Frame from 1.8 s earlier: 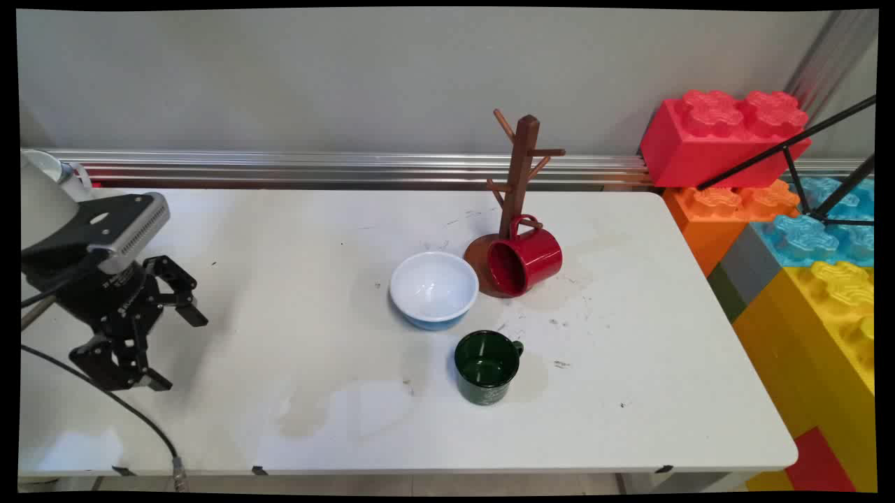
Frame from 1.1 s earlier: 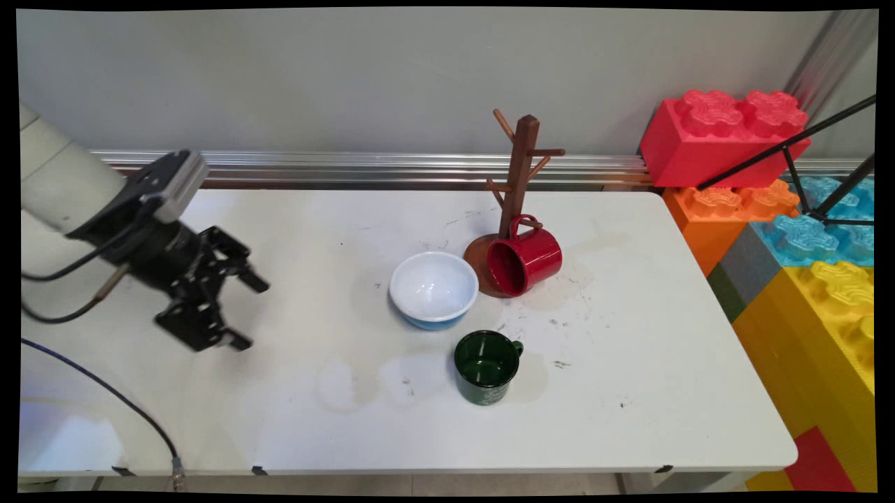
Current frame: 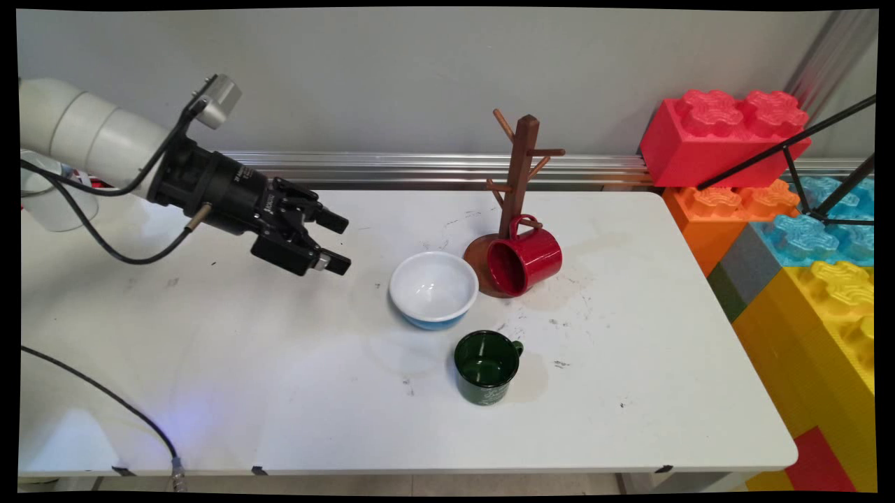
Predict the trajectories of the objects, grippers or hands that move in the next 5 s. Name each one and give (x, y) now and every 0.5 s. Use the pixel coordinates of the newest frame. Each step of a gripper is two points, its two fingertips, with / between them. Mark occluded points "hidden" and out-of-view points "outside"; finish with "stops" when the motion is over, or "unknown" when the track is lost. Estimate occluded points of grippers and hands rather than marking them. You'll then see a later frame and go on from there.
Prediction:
robot gripper: (348, 267)/(345, 226) (380, 266)/(369, 232) (420, 269)/(399, 241) (450, 274)/(423, 250) (475, 278)/(445, 255) (498, 281)/(467, 259) (521, 285)/(489, 264) (535, 283)/(503, 262) (548, 280)/(516, 259) (557, 277)/(527, 257) (551, 271)/(531, 259)

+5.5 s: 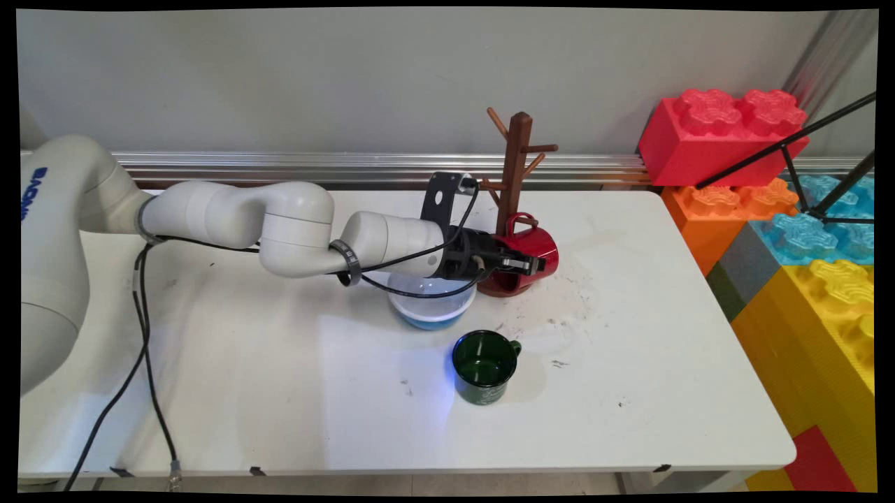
red mug: (522, 257) (523, 260) (535, 256) (550, 262) (561, 272) (566, 280) (568, 287) (557, 293) (525, 303) (458, 313) (380, 323)
robot gripper: (545, 265)/(536, 260) (545, 268)/(537, 262) (557, 264)/(549, 258) (572, 271)/(563, 266) (585, 283)/(575, 277) (590, 295)/(580, 288) (594, 305)/(584, 298) (584, 313)/(576, 306) (555, 325)/(548, 318) (484, 344)/(479, 334) (395, 363)/(394, 352)

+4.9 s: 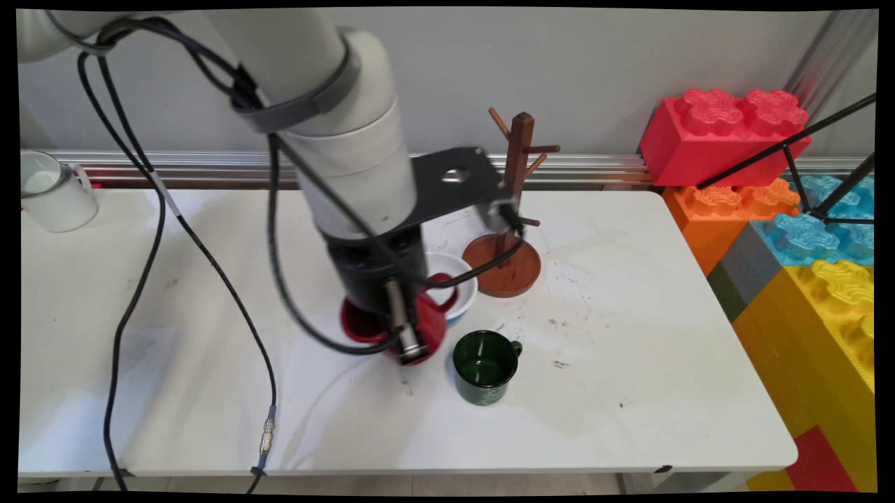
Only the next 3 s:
red mug: (396, 320) (338, 332) (335, 338) (337, 343) (343, 347) (348, 353) (352, 360)
robot gripper: (414, 359)/(413, 348) (342, 373)/(344, 362) (339, 381)/(342, 370) (343, 387)/(346, 376) (350, 391)/(353, 380) (355, 397)/(358, 386) (358, 404)/(361, 392)

